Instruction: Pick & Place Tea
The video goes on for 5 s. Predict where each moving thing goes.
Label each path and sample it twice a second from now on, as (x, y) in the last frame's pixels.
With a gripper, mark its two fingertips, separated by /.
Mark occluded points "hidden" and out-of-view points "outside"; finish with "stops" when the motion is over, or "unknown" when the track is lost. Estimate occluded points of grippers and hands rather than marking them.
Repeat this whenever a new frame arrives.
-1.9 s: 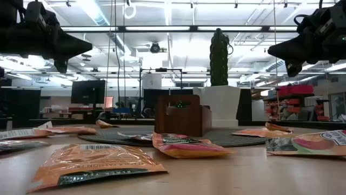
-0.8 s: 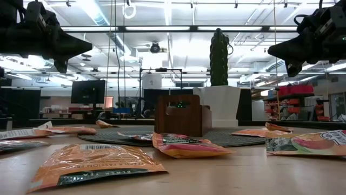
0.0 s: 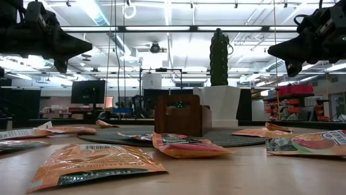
orange tea packet: (278, 128) (278, 128) (278, 128) (278, 128) (278, 128) (278, 128) (278, 128) (278, 128) (278, 127) (278, 126) (268, 110)
robot's right gripper: (268, 51)/(267, 53) (266, 50)/(265, 54) (263, 57)/(263, 60) (264, 62)/(264, 62) (270, 72)/(270, 73) (278, 88)/(279, 90) (263, 91)/(269, 95) (274, 112)/(280, 114) (278, 129)/(282, 129) (275, 130)/(278, 130) (280, 130)/(280, 130)

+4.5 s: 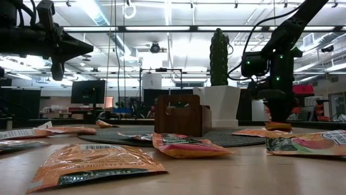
orange tea packet: (278, 126) (268, 110) (257, 94) (244, 76) (214, 43) (191, 34) (167, 39) (158, 34) (156, 36) (156, 34) (155, 18)
robot's left gripper: (93, 51)/(93, 49) (93, 51)/(93, 49) (93, 49)/(93, 47) (93, 41)/(93, 35) (100, 37)/(100, 24) (120, 46)/(124, 37) (139, 42)/(143, 32) (145, 38)/(149, 29) (150, 39)/(153, 29) (152, 34)/(152, 32) (153, 21)/(153, 19)
robot's right gripper: (275, 130)/(278, 130) (280, 130)/(280, 130) (268, 107)/(268, 107) (244, 78)/(244, 78) (216, 46)/(216, 46) (195, 38)/(195, 38) (172, 43)/(172, 43) (164, 38)/(164, 38) (163, 37)/(163, 37) (161, 29)/(161, 29) outside/(179, 8)

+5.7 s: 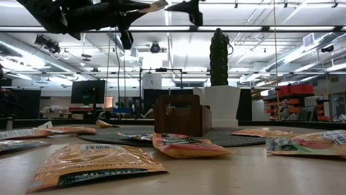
orange tea packet: (154, 6) (154, 6) (156, 6) (187, 17) (199, 41) (205, 68) (207, 87) (206, 97) (207, 100) (208, 103) hidden
robot's left gripper: (150, 8)/(150, 7) (150, 8)/(149, 6) (150, 10)/(149, 6) (149, 21)/(149, 17) (143, 18)/(142, 15) (138, 14)/(138, 12) (138, 17)/(138, 14) (138, 18)/(138, 16) (138, 20)/(138, 18) stops
robot's right gripper: outside/(166, 11) outside/(161, 8) (166, 4)/(166, 4) (199, 14)/(199, 14) (214, 31)/(214, 31) (212, 55)/(212, 55) (213, 80)/(213, 80) (210, 92)/(210, 92) (212, 95)/(212, 95) (211, 95)/(213, 95) (210, 93)/(219, 97)

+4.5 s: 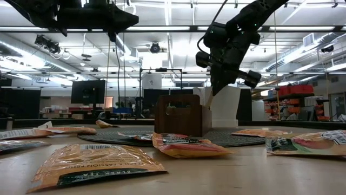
orange tea packet: (106, 125) (106, 125) (106, 125) (106, 125) (106, 125) (106, 125) (106, 125) (108, 124) (113, 122) (136, 89) (154, 53)
robot's left gripper: (138, 21)/(138, 19) (138, 21)/(138, 19) (138, 33)/(138, 31) (131, 58)/(132, 55) (111, 85)/(116, 80) (97, 106)/(108, 99) (94, 123)/(105, 116) (97, 122)/(101, 120) (104, 117)/(104, 117) (128, 85)/(128, 85) (146, 51)/(146, 51)
robot's right gripper: (211, 95)/(213, 95) (210, 93)/(219, 97) (207, 85)/(218, 92) (209, 83)/(219, 90) (214, 68)/(221, 74) (217, 59)/(224, 65) (218, 58)/(225, 65) (217, 59)/(224, 65) (216, 58)/(223, 65) (190, 34)/(197, 45) (183, 28)/(189, 39)

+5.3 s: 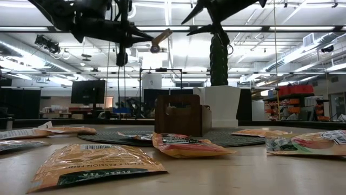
orange tea packet: (162, 37) (164, 34) (164, 34) (168, 37) (188, 55) (201, 73) (201, 91) (200, 106) (200, 108) stops
robot's left gripper: (153, 39)/(153, 39) (155, 35)/(155, 35) (155, 36)/(155, 35) (155, 37)/(155, 33) (150, 44)/(150, 38) (147, 48)/(148, 42) stops
robot's right gripper: (181, 24)/(186, 35) (176, 17)/(180, 28) (168, 23)/(171, 32) (172, 32)/(172, 32) (198, 50)/(198, 50) (207, 67)/(207, 67) (204, 90)/(204, 90) (203, 98)/(203, 98) (204, 100)/(205, 100) (195, 96)/(206, 101) (193, 72)/(205, 82)

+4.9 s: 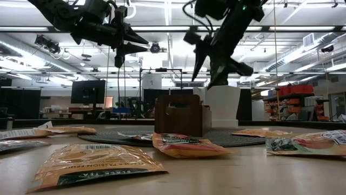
orange and pink tea packet: (312, 144) (312, 144) (312, 144) (312, 144) (312, 144) (310, 143) (295, 131) (252, 98) (201, 56) (189, 36) (184, 17)
robot's left gripper: (147, 49)/(147, 43) (147, 50)/(147, 43) (147, 50)/(147, 43) (146, 49)/(147, 42) (146, 48)/(147, 41) (146, 48)/(147, 41) (146, 48)/(147, 41) (146, 48)/(147, 41) (147, 47)/(147, 40) (148, 40)/(148, 33) (154, 24)/(153, 11)
robot's right gripper: (192, 80)/(206, 88) (213, 41)/(221, 57) (302, 40)/(303, 59) (335, 90)/(340, 110) (328, 118)/(335, 137) (318, 125)/(325, 146) (304, 128)/(304, 128) (261, 86)/(261, 86) (208, 50)/(208, 50) (195, 32)/(195, 32) (191, 13)/(191, 13)

